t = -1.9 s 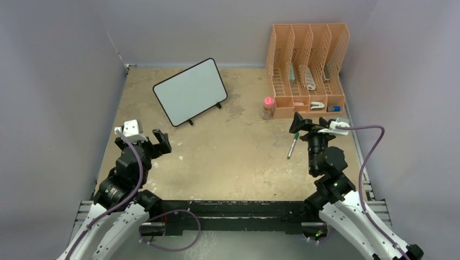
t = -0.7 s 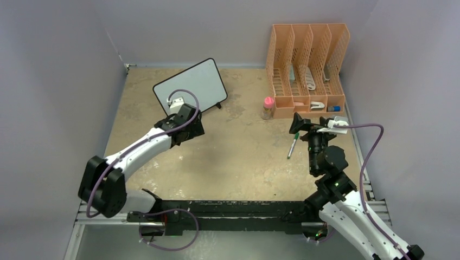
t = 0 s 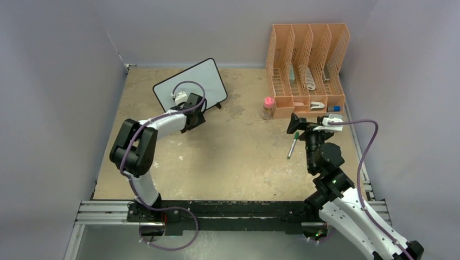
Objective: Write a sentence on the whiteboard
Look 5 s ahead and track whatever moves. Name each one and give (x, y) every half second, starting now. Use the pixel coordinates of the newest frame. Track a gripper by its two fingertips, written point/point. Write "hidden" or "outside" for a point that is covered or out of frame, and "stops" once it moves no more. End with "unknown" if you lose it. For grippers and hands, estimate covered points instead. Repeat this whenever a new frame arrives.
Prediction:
black-framed whiteboard: (190, 92) (191, 91) (198, 101) (207, 117) (212, 126) (216, 129) (223, 132) stops
robot's left gripper: (185, 127)/(197, 121) (190, 122)/(192, 121) (194, 131)/(196, 129) (204, 150)/(207, 149) (209, 160)/(211, 159) (213, 162)/(215, 161) (218, 164)/(220, 163) (220, 167)/(225, 165) (220, 156)/(238, 153) (192, 120)/(214, 118) (162, 106)/(186, 103)
robot's right gripper: (293, 113)/(317, 116) (292, 113)/(316, 115) (290, 113)/(314, 115) (290, 113)/(314, 114) (291, 112)/(314, 113) (291, 112)/(314, 113) (291, 112)/(314, 113) (290, 113)/(314, 114) (291, 108)/(313, 112) (279, 109)/(299, 118) (287, 124)/(306, 135)

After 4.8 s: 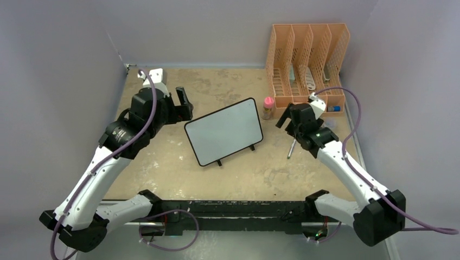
white marker: (293, 146) (293, 146) (292, 145) (291, 143) (289, 140) (276, 124) (253, 118) (233, 124) (224, 125) stops
green marker cap: hidden hidden hidden hidden hidden (267, 100) (250, 105) (228, 110) (219, 113) stops
robot's left gripper: (168, 108)/(192, 106) (154, 105)/(176, 99) (157, 111)/(179, 107) (161, 109)/(182, 108) (169, 110)/(189, 111) (182, 107)/(198, 108) (204, 115)/(218, 114) (215, 111)/(225, 108) (218, 108)/(224, 106) (217, 107)/(220, 107) (216, 111)/(219, 110)
robot's right gripper: (282, 121)/(301, 131) (287, 137)/(303, 145) (288, 145)/(297, 149) (290, 147)/(294, 149) (292, 146)/(293, 146) (274, 127)/(274, 127) (251, 121)/(252, 121) (232, 126)/(232, 126) (224, 128)/(225, 128) stops

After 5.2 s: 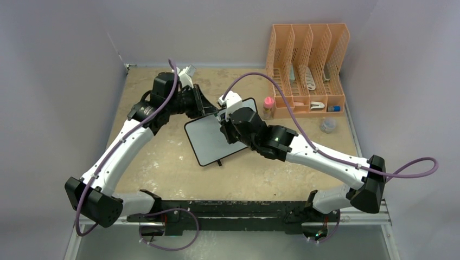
white marker: (222, 125) (214, 124) (216, 120) (219, 113) (222, 112) (222, 113) (222, 113) (222, 113) (222, 113) (224, 112) (234, 110)
green marker cap: (216, 113) (203, 113) (201, 111) (202, 105) (204, 104) (205, 105) (206, 106) (206, 104) (206, 104) (198, 98) (190, 98)
robot's left gripper: (217, 111)/(218, 110) (205, 110)/(206, 109) (200, 108)/(201, 107) (202, 102)/(202, 101) (205, 101)/(205, 100) (206, 103)/(206, 102) (207, 103)/(207, 102) (207, 102)/(207, 101) (206, 101)/(206, 100) (187, 88)/(187, 87) (189, 89)/(190, 88)
robot's right gripper: (222, 127)/(222, 127) (215, 125)/(231, 118) (222, 120)/(233, 116) (220, 116)/(227, 114) (218, 115)/(223, 115) (219, 113)/(222, 113) (220, 112)/(222, 112) (220, 111)/(220, 111) (220, 111)/(221, 111) (228, 113)/(229, 113) (237, 111)/(238, 110)

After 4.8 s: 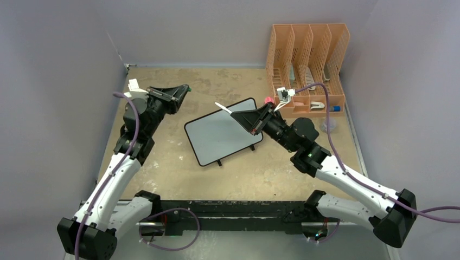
white marker: (229, 111) (242, 107) (253, 105) (264, 103) (266, 103) (267, 103) (267, 103) (267, 105) (266, 102) (261, 102) (255, 103)
green marker cap: (188, 89) (196, 115) hidden hidden hidden hidden hidden (235, 175) stops
robot's left gripper: (186, 87)/(186, 86) (197, 112)/(198, 111) (229, 149)/(230, 149) (239, 167)/(240, 168) (237, 175)/(238, 175) (235, 176)/(238, 178) (234, 172)/(240, 176) (230, 143)/(243, 150) (198, 115)/(217, 119) (171, 118)/(185, 115) (182, 124)/(187, 123)
robot's right gripper: (233, 112)/(233, 112) (245, 108)/(246, 108) (259, 103)/(261, 103) (267, 104)/(269, 104) (268, 105)/(270, 105) (269, 105)/(271, 105) (269, 105)/(271, 105) (269, 106)/(270, 106) (269, 104)/(271, 104) (261, 101)/(263, 101) (255, 104)/(257, 103)

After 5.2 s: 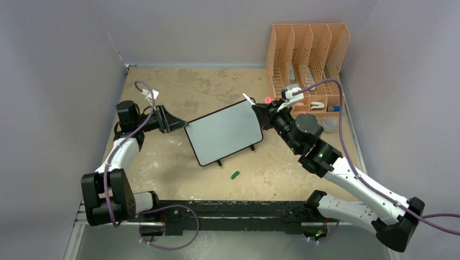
white marker: (254, 104) (252, 105) (249, 107) (243, 112) (237, 118) (228, 124) (219, 130) (210, 136) hidden hidden hidden
robot's left gripper: (185, 122)/(188, 123) (187, 123)/(188, 123) (189, 124)/(190, 125) (194, 126)/(194, 126) stops
robot's right gripper: (254, 104)/(256, 104) (251, 106)/(253, 105) (248, 107)/(250, 106) (243, 111)/(245, 110) (237, 118)/(239, 117) (230, 132)/(231, 130) (213, 145)/(215, 144) (206, 141)/(208, 140) (204, 141)/(206, 140) (203, 141)/(205, 140) (200, 139)/(203, 139)

